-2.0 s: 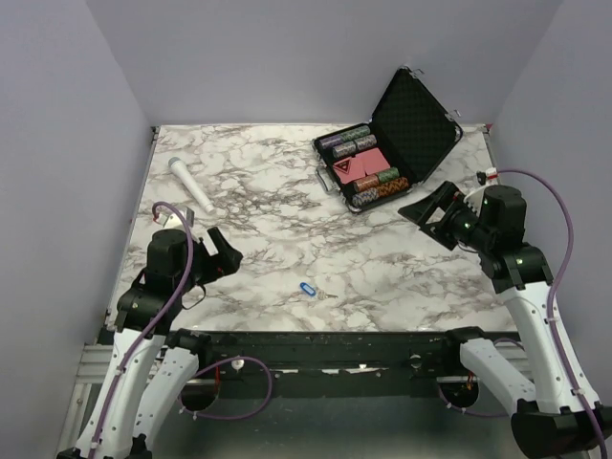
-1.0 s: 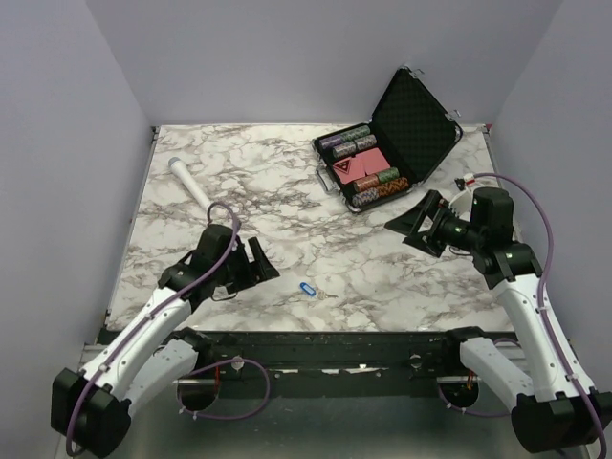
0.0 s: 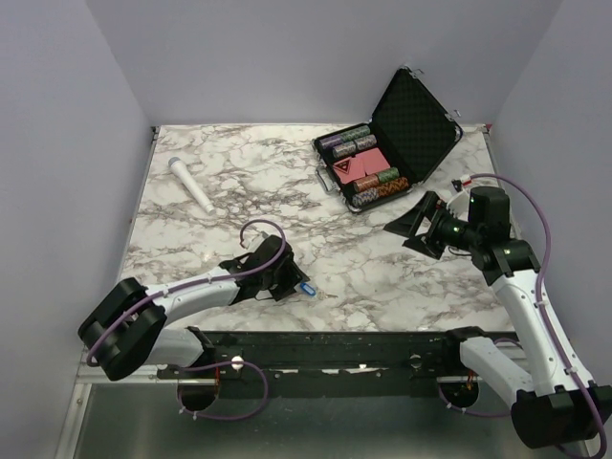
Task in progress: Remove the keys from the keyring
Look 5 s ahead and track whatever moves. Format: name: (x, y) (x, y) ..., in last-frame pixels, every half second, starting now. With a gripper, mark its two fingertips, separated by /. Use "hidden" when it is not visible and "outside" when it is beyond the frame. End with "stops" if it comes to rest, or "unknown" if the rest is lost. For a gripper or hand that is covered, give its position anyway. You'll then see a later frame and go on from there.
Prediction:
key on ring with blue tag: (315, 292) (315, 292) (315, 292) (314, 281) (303, 256) (284, 240) (262, 238) (250, 238) (247, 235) stops
robot's left gripper: (295, 288)/(308, 277) (300, 287)/(307, 281) (304, 284)/(306, 282) (307, 277)/(307, 277) (299, 245)/(299, 245) (273, 226)/(273, 226) (246, 225)/(246, 225) (236, 228)/(236, 228) (236, 227)/(236, 227) stops
robot's right gripper: (386, 227)/(404, 242) (386, 227)/(404, 242) (386, 228)/(404, 242) (386, 229)/(403, 244) (388, 217)/(391, 222) (366, 152)/(366, 156) (282, 227)/(283, 221) (268, 238)/(263, 226) (262, 238)/(258, 226) (255, 239)/(253, 229) (251, 241)/(250, 236)

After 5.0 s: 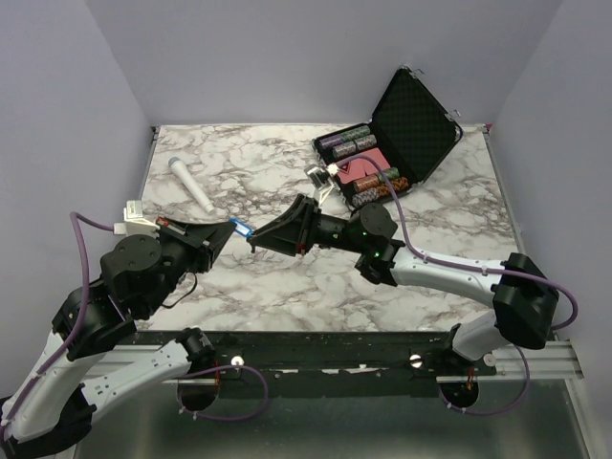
key on ring with blue tag: (245, 232) (245, 233) (243, 233) (250, 252) (283, 277) (305, 295) (309, 299) stops
robot's left gripper: (233, 223)/(233, 223) (233, 223)/(233, 223) (231, 222)/(231, 222) (222, 234)/(225, 219) (228, 247)/(238, 252) (280, 278)/(287, 293) (290, 281)/(295, 295) (301, 282)/(304, 292) (308, 292)/(308, 292) stops
robot's right gripper: (251, 241)/(250, 236) (249, 241)/(249, 239) (248, 240)/(248, 240) (251, 248)/(251, 248) (280, 274)/(280, 274) (303, 292)/(303, 292) (306, 296)/(306, 296) stops

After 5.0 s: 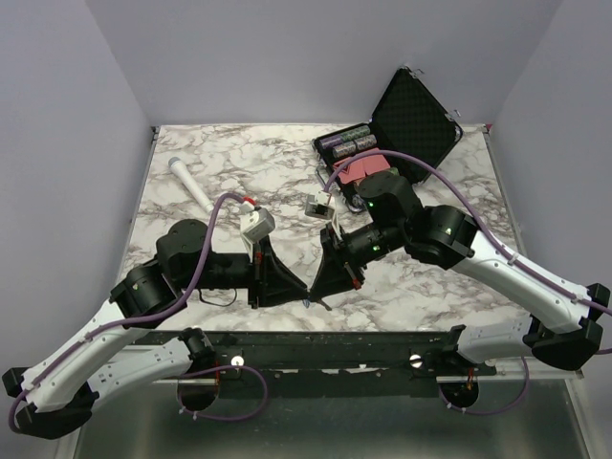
key on ring with blue tag: (312, 301) (313, 304) (316, 299) (313, 295) (306, 283) (301, 273) (302, 268) (302, 264) (303, 262) (303, 264) (300, 267)
robot's left gripper: (308, 288)/(309, 294) (311, 294)/(311, 294) (312, 290)/(312, 290) (308, 287)/(308, 287) (298, 274)/(298, 274) (298, 263)/(298, 263) (299, 259)/(299, 259) (298, 252)/(298, 252) stops
robot's right gripper: (310, 297)/(310, 297) (312, 298)/(312, 298) (314, 293)/(314, 293) (321, 289)/(321, 262) (320, 270)/(324, 250) (312, 265)/(312, 248) (303, 260)/(303, 250) (302, 258)/(302, 251) stops

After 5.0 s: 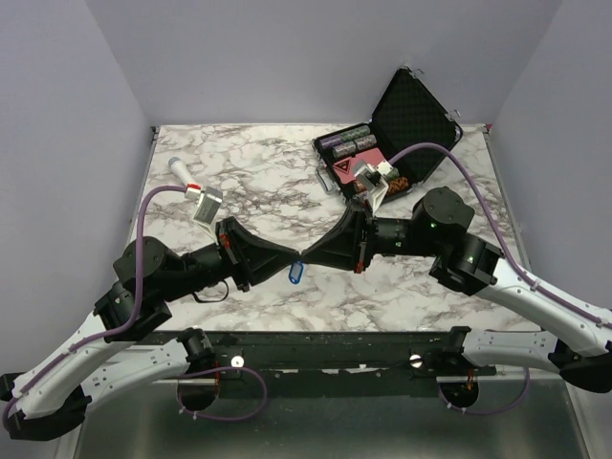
key on ring with blue tag: (299, 267) (305, 265) (312, 272) (309, 273) (312, 292) (311, 297) (308, 294) (303, 253) (304, 250) (301, 244) (300, 253)
robot's left gripper: (300, 254)/(300, 254) (287, 255)/(291, 266) (304, 259)/(305, 263) (308, 264)/(308, 264) (308, 285)/(308, 285) (308, 295)/(308, 295) (303, 289)/(305, 313) (265, 254)/(268, 273) (281, 226)/(282, 239) (291, 225)/(292, 235) (300, 230)/(300, 230)
robot's right gripper: (301, 256)/(301, 256) (309, 260)/(309, 260) (310, 264)/(310, 264) (310, 266)/(310, 266) (310, 282)/(310, 282) (311, 290)/(311, 290) (310, 287)/(310, 287) (305, 250)/(305, 250) (302, 236)/(302, 236) stops

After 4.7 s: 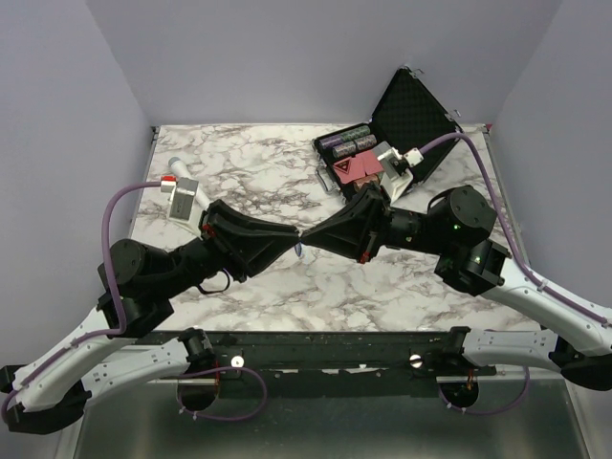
key on ring with blue tag: (300, 245) (299, 257) (299, 269) (300, 284) (300, 285) (298, 275) (296, 262) (295, 252) (296, 255) (294, 258) (294, 272)
robot's left gripper: (296, 227)/(298, 233) (301, 231)/(301, 231) (300, 252)/(300, 252) (302, 277)/(302, 277) (301, 281)/(304, 296) (255, 248)/(258, 272) (294, 226)/(297, 238) (294, 227)/(295, 232) (300, 231)/(300, 231) (299, 240)/(299, 240) (299, 259)/(299, 259)
robot's right gripper: (302, 236)/(302, 236) (301, 238)/(301, 238) (299, 257)/(299, 257) (301, 278)/(301, 278) (302, 285)/(302, 285) (306, 267)/(306, 267) (297, 248)/(297, 248) (297, 244)/(297, 244) (297, 244)/(297, 244) (296, 248)/(296, 248) (295, 265)/(295, 265)

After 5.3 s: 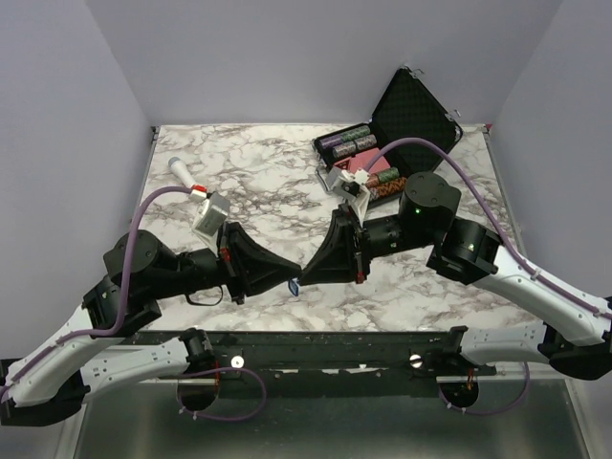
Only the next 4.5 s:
key on ring with blue tag: (295, 285) (298, 282) (300, 273) (301, 257) (299, 247) (300, 248) (299, 250) (296, 248) (294, 251) (293, 254)
robot's left gripper: (302, 271)/(302, 271) (311, 288)/(311, 288) (268, 234)/(279, 265) (281, 226)/(289, 240) (283, 216)/(287, 229) (307, 226)/(310, 233) (304, 223)/(308, 234) (301, 222)/(304, 229) (307, 226)/(307, 226) (308, 234)/(308, 234)
robot's right gripper: (298, 277)/(298, 277) (306, 293)/(306, 293) (304, 270)/(304, 270) (302, 247)/(302, 247) (302, 240)/(302, 240) (300, 238)/(300, 238) (300, 238)/(300, 238) (300, 238)/(300, 238) (300, 238)/(300, 238) (301, 244)/(301, 244)

